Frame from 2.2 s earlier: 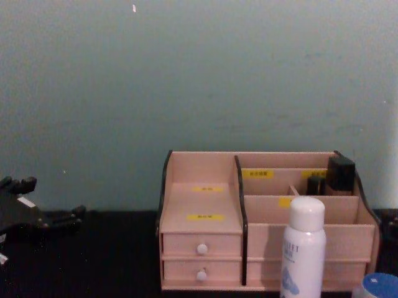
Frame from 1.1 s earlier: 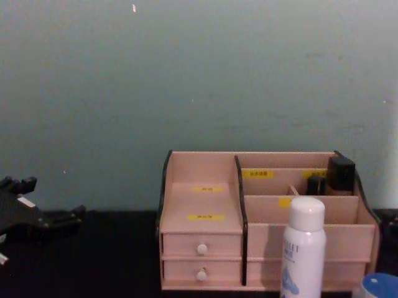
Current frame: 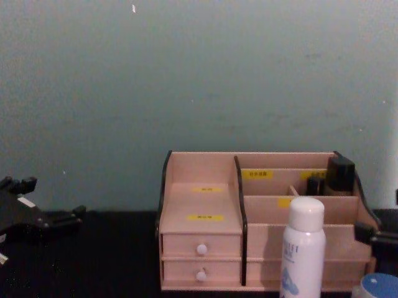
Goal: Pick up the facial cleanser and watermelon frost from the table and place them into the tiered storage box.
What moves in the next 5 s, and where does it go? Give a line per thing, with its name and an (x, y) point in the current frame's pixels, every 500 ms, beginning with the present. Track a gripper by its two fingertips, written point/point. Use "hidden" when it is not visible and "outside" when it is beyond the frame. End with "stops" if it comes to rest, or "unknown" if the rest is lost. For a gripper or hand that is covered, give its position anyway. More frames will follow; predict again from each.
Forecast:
white spray bottle: (303, 264) (303, 264) (303, 264) (303, 264) (303, 264) (303, 264) (304, 263) (306, 262) (307, 247) (310, 183) (298, 124)
robot's right gripper: (361, 228)/outside (324, 253)/(360, 220) (303, 268)/(337, 236) (291, 271)/(325, 241) (289, 266)/(324, 239) (287, 264)/(322, 238) (291, 261)/(318, 240) (294, 258)/(315, 242) (295, 255)/(315, 239) (301, 166)/(322, 157) (288, 120)/(312, 115)

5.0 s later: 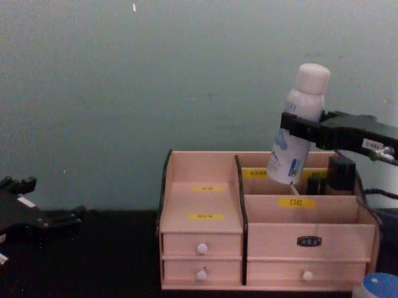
white spray bottle: (298, 124) (291, 133) (283, 143) (279, 156) (279, 172) (278, 176) stops
robot's right gripper: (288, 120)/(312, 115) (282, 119)/(306, 115) (273, 134)/(296, 130) (269, 153)/(292, 147) (268, 167)/(291, 162) (268, 171)/(290, 166) (265, 172)/(294, 164) (261, 173)/(299, 163) (277, 145)/(316, 136) (324, 149)/(361, 138) (375, 194)/outside

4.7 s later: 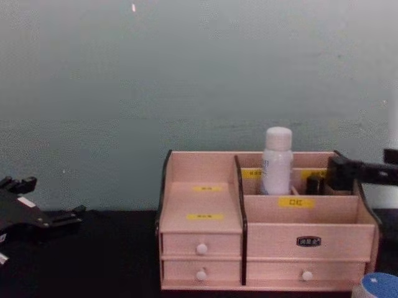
clear jar with blue lid: (381, 297) (381, 297) (381, 297) (381, 297) (381, 297) (381, 297) (381, 297) (381, 297) (379, 295) (376, 292) (365, 281)
robot's right gripper: (351, 168)/(388, 155) (386, 221)/outside (390, 283)/outside outside outside outside outside outside outside/(397, 279) outside/(397, 279) (363, 279)/(384, 259)

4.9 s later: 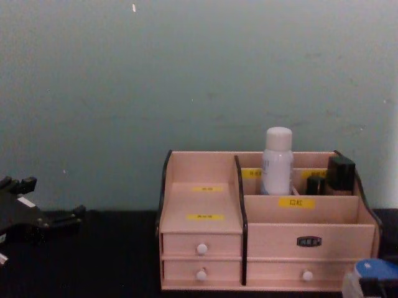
clear jar with blue lid: (374, 290) (329, 248) (284, 208) (244, 183) (221, 180) (213, 183) (208, 187) (208, 191) stops
robot's right gripper: (367, 286)/(389, 265) (329, 239)/(349, 218) (272, 196)/(294, 177) (231, 172)/(253, 155) (207, 168)/(230, 154) (200, 174)/(222, 161) (196, 176)/(218, 164) (197, 180)/(219, 169) (197, 180)/(219, 169) (193, 182)/(222, 168) (193, 180)/(225, 165)

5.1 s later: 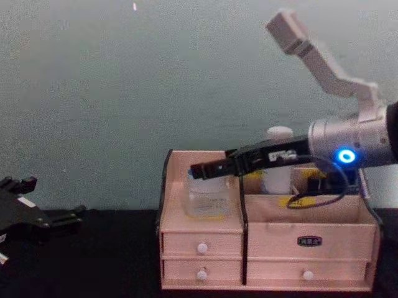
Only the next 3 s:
robot's right gripper: (195, 174)/(227, 158) (241, 166)/(270, 152) (356, 173)/(392, 160) outside outside stops

